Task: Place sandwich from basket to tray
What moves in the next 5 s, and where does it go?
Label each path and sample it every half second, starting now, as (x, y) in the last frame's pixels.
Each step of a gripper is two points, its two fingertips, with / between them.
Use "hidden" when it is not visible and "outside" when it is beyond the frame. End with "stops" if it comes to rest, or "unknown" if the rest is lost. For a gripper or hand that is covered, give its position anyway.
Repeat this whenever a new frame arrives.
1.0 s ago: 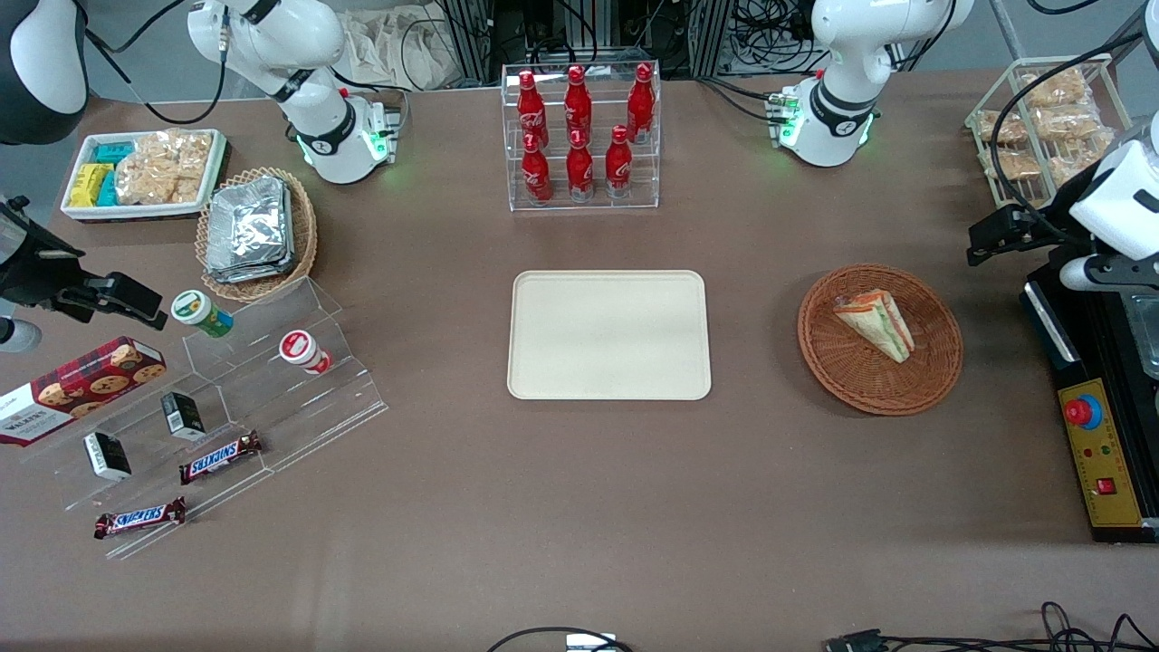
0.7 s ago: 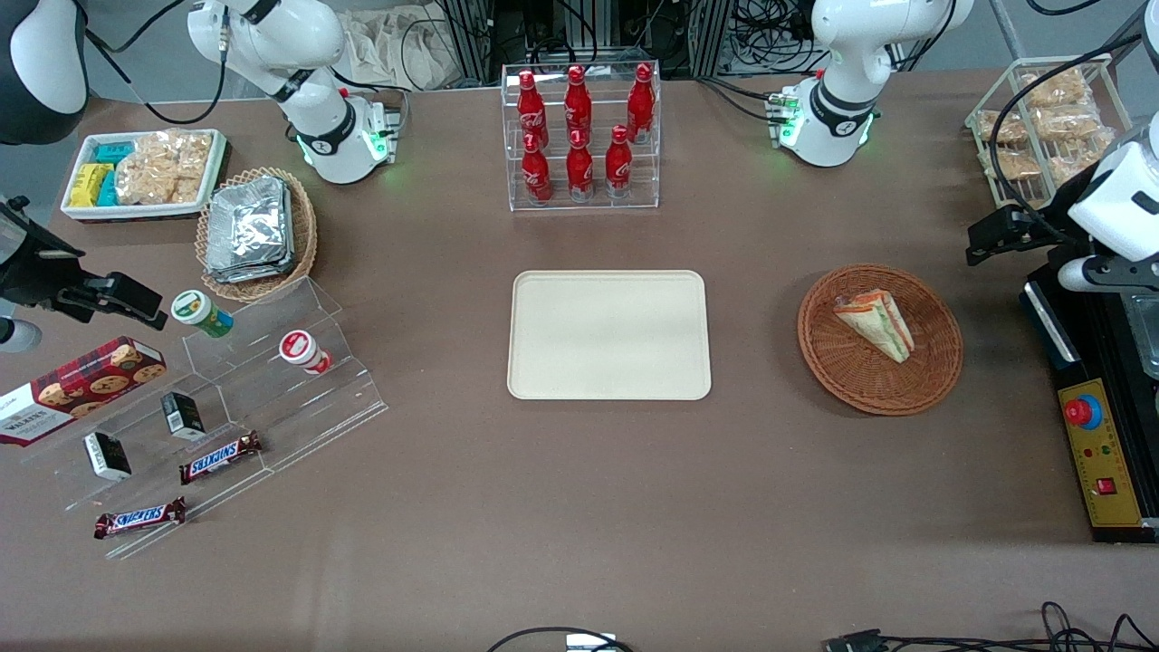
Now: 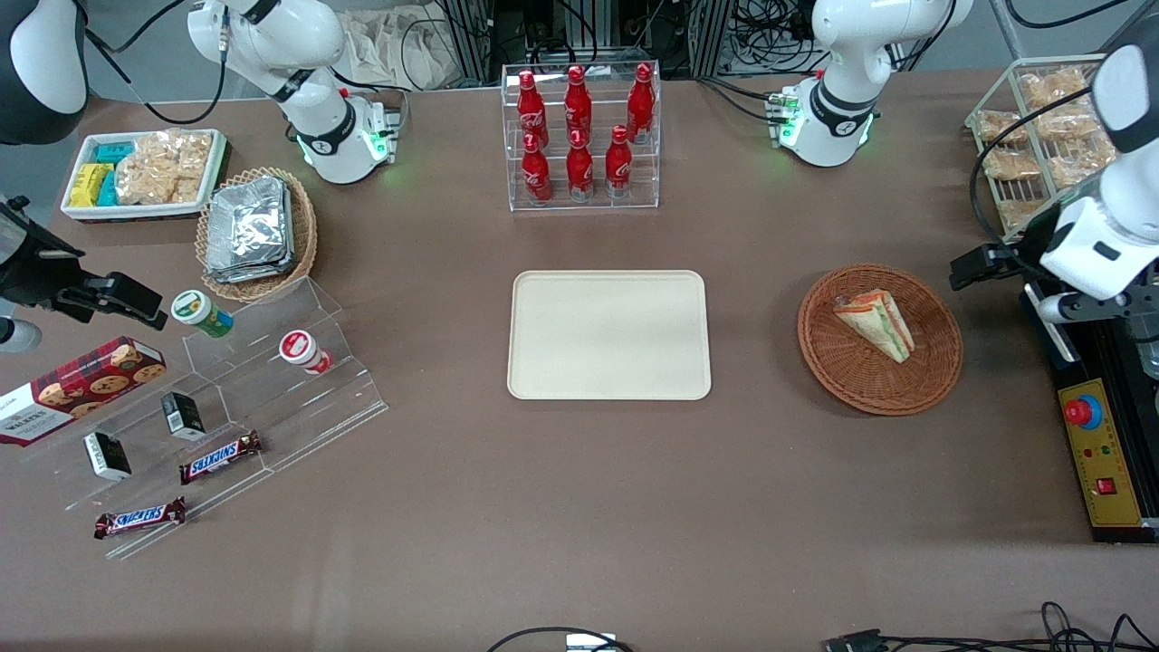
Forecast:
wrapped triangular sandwich: (878, 322) (878, 322) (878, 322) (878, 322) (878, 322) (878, 322) (880, 322) (892, 317) (879, 314) (835, 313) (758, 313)
gripper: (955, 284)/(1021, 276) (922, 286)/(975, 269) (903, 302)/(947, 281) (885, 316)/(925, 292) (869, 323)/(904, 299) (858, 327)/(891, 303) (862, 325)/(876, 315) (882, 308)/(893, 304) (875, 292)/(888, 294) (828, 293)/(841, 297) (756, 290)/(768, 294)

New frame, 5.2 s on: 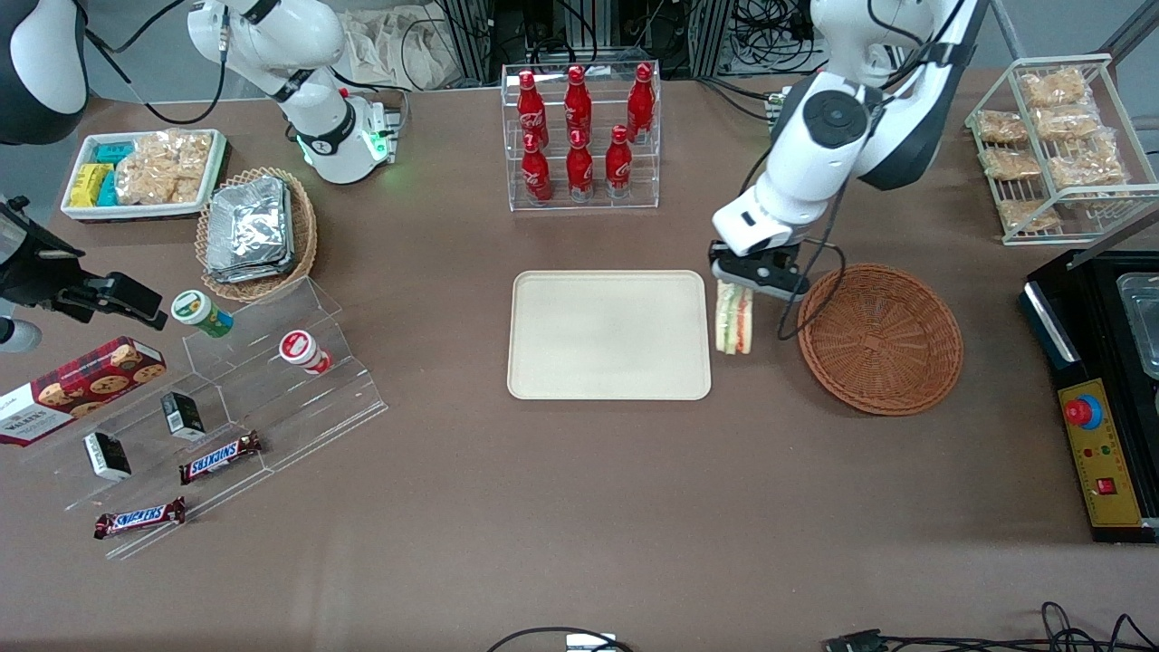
wrapped triangular sandwich: (733, 313) (678, 321) (665, 325) stops
gripper: (729, 292)/(741, 296) (672, 297)/(685, 301) (659, 306)/(671, 309) (658, 312)/(670, 315) (659, 312)/(673, 315) (654, 310)/(681, 317) (644, 317)/(691, 325) (681, 352)/(732, 347) (766, 373)/(824, 361) (850, 372)/(912, 362) (897, 354)/(962, 346)

